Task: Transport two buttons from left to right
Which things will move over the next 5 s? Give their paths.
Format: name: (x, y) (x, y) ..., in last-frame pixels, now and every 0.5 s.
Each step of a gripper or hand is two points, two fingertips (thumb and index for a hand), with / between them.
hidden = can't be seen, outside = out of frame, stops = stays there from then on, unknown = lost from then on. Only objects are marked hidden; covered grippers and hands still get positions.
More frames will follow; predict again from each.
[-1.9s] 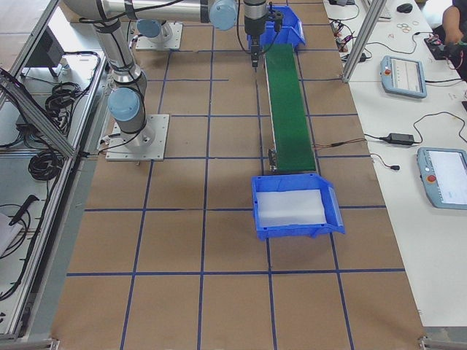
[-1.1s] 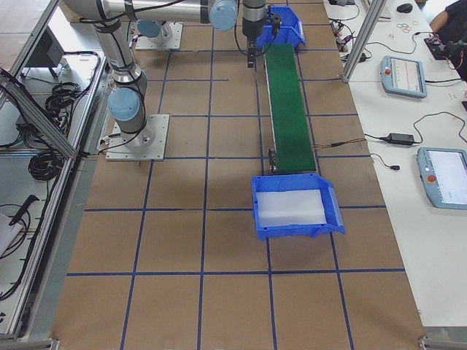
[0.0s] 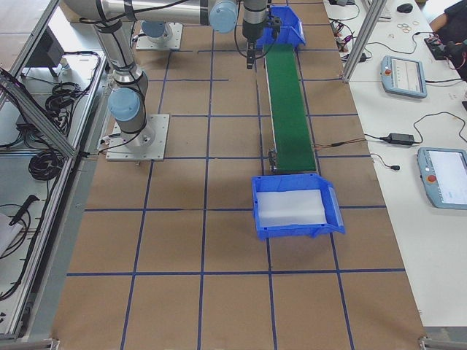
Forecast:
robot's left gripper: (267, 1)/(267, 9) (267, 13)/(267, 22) (262, 17)/(263, 26) (260, 20)/(261, 28) (261, 23)/(261, 27) (266, 14)/(266, 18) (272, 2)/(273, 6) (277, 14)/(278, 18) (281, 34)/(282, 38) (281, 38)/(282, 42) (282, 28)/(283, 36)

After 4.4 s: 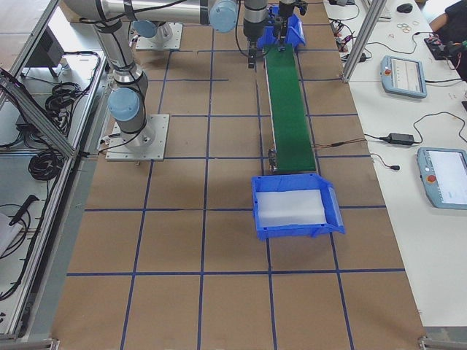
red push button: (282, 44) (282, 46) (282, 47) (282, 48) (282, 50) (283, 51) (283, 53) (283, 54) (284, 56) stops
robot's left gripper: (281, 38)/(282, 41) (282, 31)/(282, 38) (283, 12)/(283, 22) (281, 8)/(284, 16) (276, 17)/(280, 26) (276, 22)/(279, 29) (278, 21)/(280, 24) (277, 9)/(278, 12) (277, 11)/(278, 15) (282, 30)/(283, 33) (281, 36)/(282, 40)

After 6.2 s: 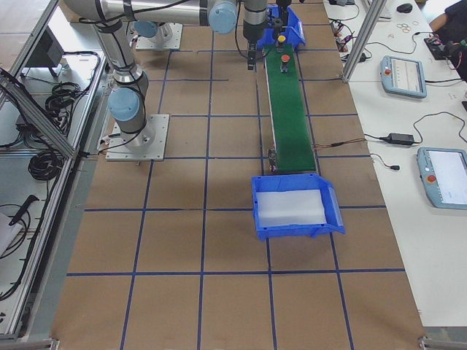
red push button: (285, 63) (285, 65) (285, 67) (286, 69) (286, 70) (286, 72) (286, 74) (286, 76) (287, 78) (287, 80) (287, 82)
yellow push button: (281, 44) (281, 45) (281, 47) (281, 48) (281, 50) (282, 52) (282, 53) (282, 55) (282, 57) stops
robot's left gripper: (280, 21)/(283, 30) outside/(268, 3) outside outside outside stops

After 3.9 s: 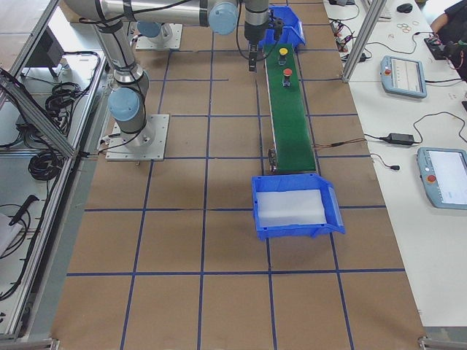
red push button: (287, 77) (287, 79) (287, 81) (287, 83) (288, 85) (288, 87) (289, 89) (289, 91) (289, 93) hidden hidden
yellow push button: (282, 56) (283, 58) (283, 59) (283, 61) (284, 63) (284, 65) (284, 67) (285, 68) hidden hidden hidden
person's hand: outside outside outside (416, 25)/(409, 23) (415, 20)/(408, 18) (413, 21)/(407, 18) (411, 22)/(405, 18) (408, 23)/(402, 20) (404, 26)/(397, 22) stops
robot's right gripper: (253, 56)/(252, 71) (257, 50)/(256, 65) (256, 51)/(255, 66) (253, 54)/(252, 68) (254, 54)/(252, 69) (255, 56)/(254, 70) (256, 60)/(257, 75) (258, 64)/(261, 79) (274, 72)/(281, 87) (280, 94)/(292, 108) (283, 115)/(298, 129)

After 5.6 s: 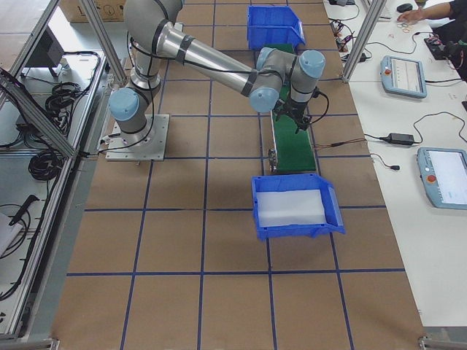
red push button: hidden hidden hidden hidden (292, 110) (292, 112) hidden hidden hidden (293, 122) (294, 125)
robot's right gripper: (279, 121)/(297, 132) (281, 127)/(302, 132) (284, 131)/(305, 131) stops

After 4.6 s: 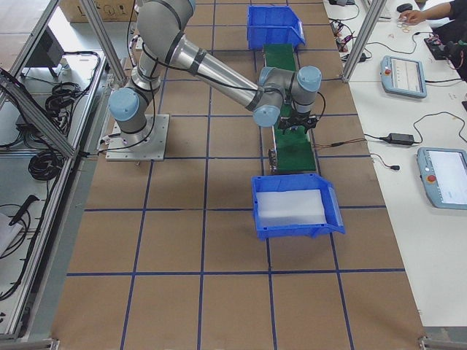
red push button: (293, 122) (294, 125) (294, 128) (295, 130) (295, 133) (298, 141) (300, 149) (296, 174) (291, 202) (287, 218) (287, 218)
robot's right gripper: (284, 133)/(305, 132) (284, 133)/(305, 133) (284, 133)/(305, 133) (284, 133)/(305, 133) (285, 134)/(303, 134) (292, 136)/(300, 136) (295, 150)/(305, 149) (289, 191)/(299, 190) (282, 219)/(292, 219) (280, 218)/(295, 218) (283, 186)/(308, 185)

